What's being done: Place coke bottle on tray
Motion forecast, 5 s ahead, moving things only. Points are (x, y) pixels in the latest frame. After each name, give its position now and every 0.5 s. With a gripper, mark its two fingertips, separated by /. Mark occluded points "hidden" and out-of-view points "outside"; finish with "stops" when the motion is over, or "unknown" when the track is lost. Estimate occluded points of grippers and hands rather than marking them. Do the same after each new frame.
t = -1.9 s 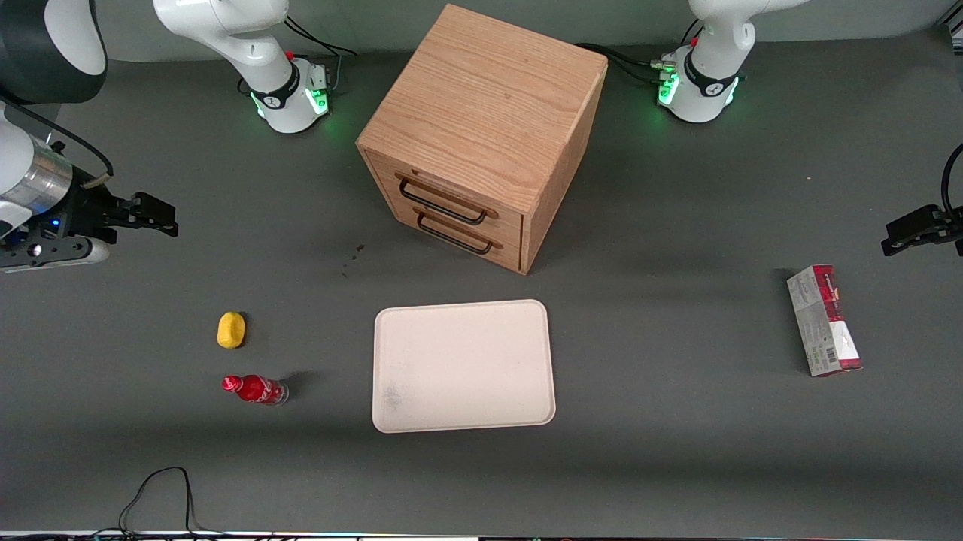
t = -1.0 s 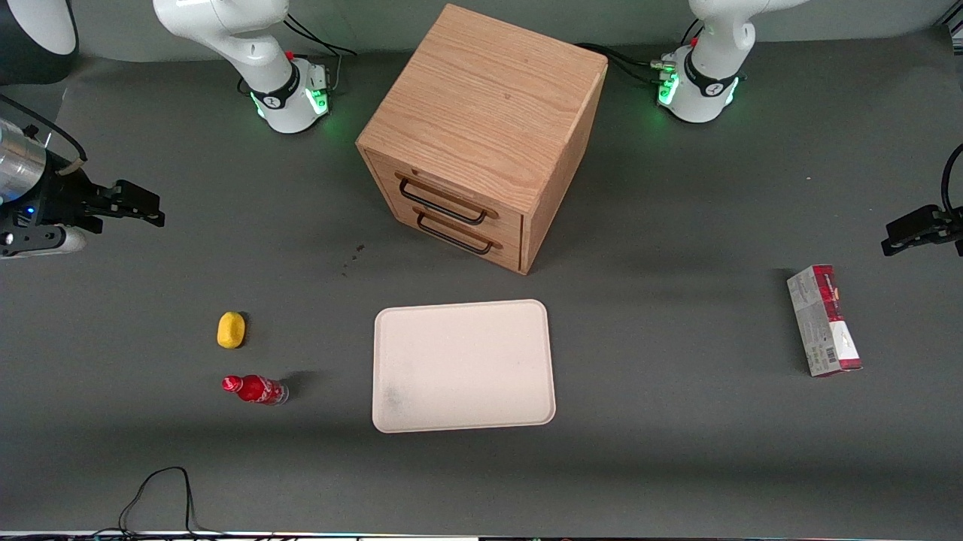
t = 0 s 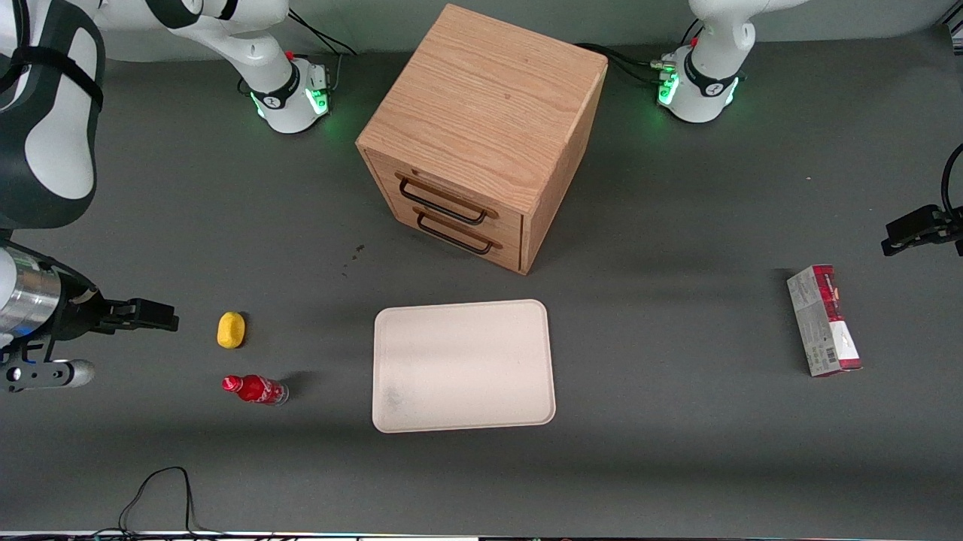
gripper: (117, 327)/(175, 324) (108, 325)/(166, 323) (108, 334)/(167, 332) (130, 357)/(186, 355) (163, 376)/(214, 374) (199, 392)/(246, 391) (208, 390)/(254, 388) (216, 391)/(260, 390) (219, 391)/(261, 389) (234, 385)/(249, 385) (233, 385)/(248, 385)

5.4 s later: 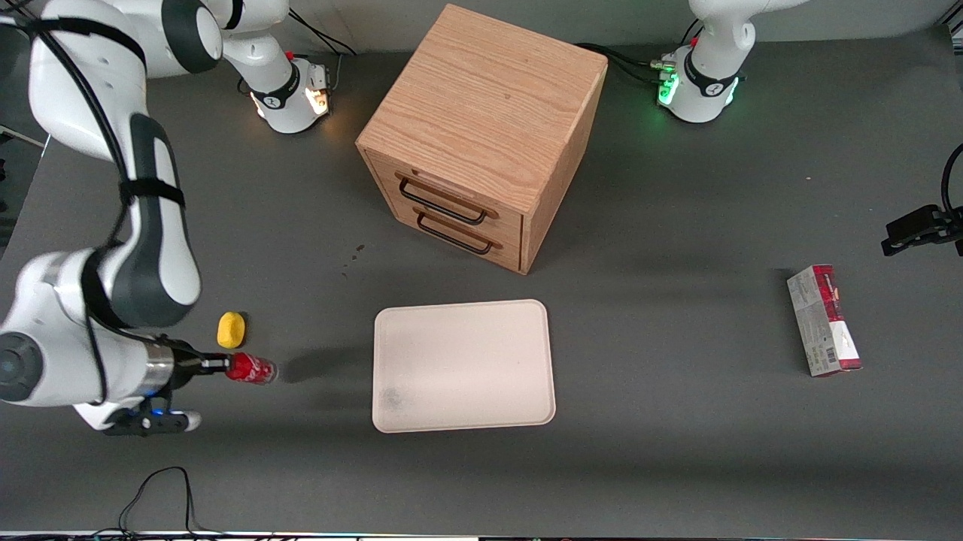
red coke bottle: (247, 368) (200, 308) (193, 298) (262, 333) (331, 367) (376, 387) (389, 394) stops
gripper: (216, 364)/(232, 363) (161, 302)/(179, 301) (152, 290)/(171, 290) (196, 300)/(215, 301) (311, 357)/(327, 361) (356, 373)/(371, 377) (369, 380)/(384, 384) (364, 380)/(390, 387) (354, 378)/(397, 389) (343, 365)/(389, 374) (269, 308)/(323, 309)

